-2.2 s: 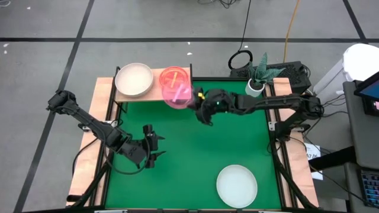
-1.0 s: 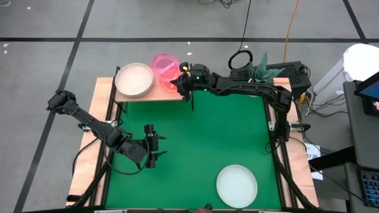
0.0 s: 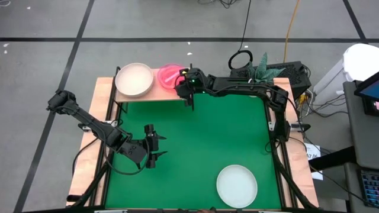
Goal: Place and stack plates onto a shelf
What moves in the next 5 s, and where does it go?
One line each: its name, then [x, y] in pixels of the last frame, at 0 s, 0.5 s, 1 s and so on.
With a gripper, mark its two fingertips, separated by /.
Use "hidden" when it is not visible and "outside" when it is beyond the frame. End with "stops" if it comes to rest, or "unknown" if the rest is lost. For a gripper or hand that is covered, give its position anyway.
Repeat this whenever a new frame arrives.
white plate: [237, 186] [237, 186] [237, 186] [237, 186] [237, 186] [237, 186] [237, 186] [237, 186] [235, 183] [227, 177] [207, 165]
robot's left gripper: [167, 139]/[167, 151] [167, 139]/[167, 151] [166, 140]/[167, 152] [166, 141]/[167, 154] [167, 141]/[168, 154] [168, 140]/[168, 153] [175, 148]/[176, 161] [179, 154]/[179, 167] [179, 154]/[179, 166] [179, 156]/[179, 168] [183, 162]/[178, 173]
robot's right gripper: [174, 87]/[174, 87] [173, 88]/[173, 85] [173, 91]/[173, 87] [195, 110]/[194, 105] [231, 146]/[230, 142] [249, 175]/[246, 171] [257, 193]/[253, 189] [258, 198]/[255, 195] [254, 194]/[253, 194] [245, 190]/[245, 190] [226, 175]/[226, 175]

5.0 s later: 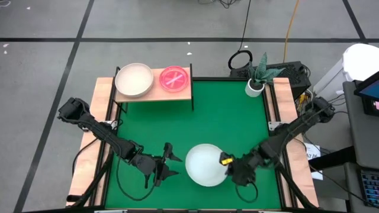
white plate: [207, 165] [198, 156] [198, 153] [194, 146] [190, 138] [178, 118] [162, 97] [146, 85] [134, 75] stops
robot's left gripper: [183, 162]/[178, 173] [185, 157]/[181, 165] [183, 160]/[182, 161] [182, 161]/[182, 162] [180, 157]/[180, 157] [172, 136]/[172, 137] [158, 112]/[158, 112] [144, 96]/[144, 96] [138, 91]/[138, 92] [137, 90]/[137, 91] [136, 93]/[137, 94]
robot's right gripper: [226, 175]/[226, 175] [216, 166]/[216, 166] [217, 162]/[217, 162] [212, 162]/[208, 157] [218, 150]/[215, 141] [224, 142]/[223, 142] stops

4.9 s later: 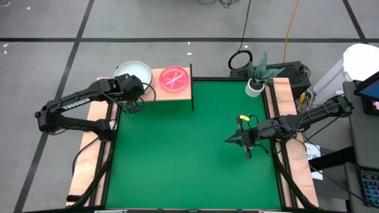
robot's left gripper: [136, 93]/[137, 94] [137, 87]/[139, 93] [134, 86]/[139, 94] [149, 111]/[149, 114] [158, 134]/[158, 135] [155, 140]/[154, 141] [152, 139]/[152, 140] [149, 137]/[148, 138] [146, 134]/[146, 135] [147, 131]/[147, 132] [146, 131]/[146, 132]
robot's right gripper: [224, 141]/[224, 141] [224, 141]/[224, 141] [224, 141]/[224, 141] [224, 138]/[224, 138] [229, 136]/[229, 136] [232, 135]/[232, 135] [233, 131]/[233, 131] [236, 129]/[236, 129] stops

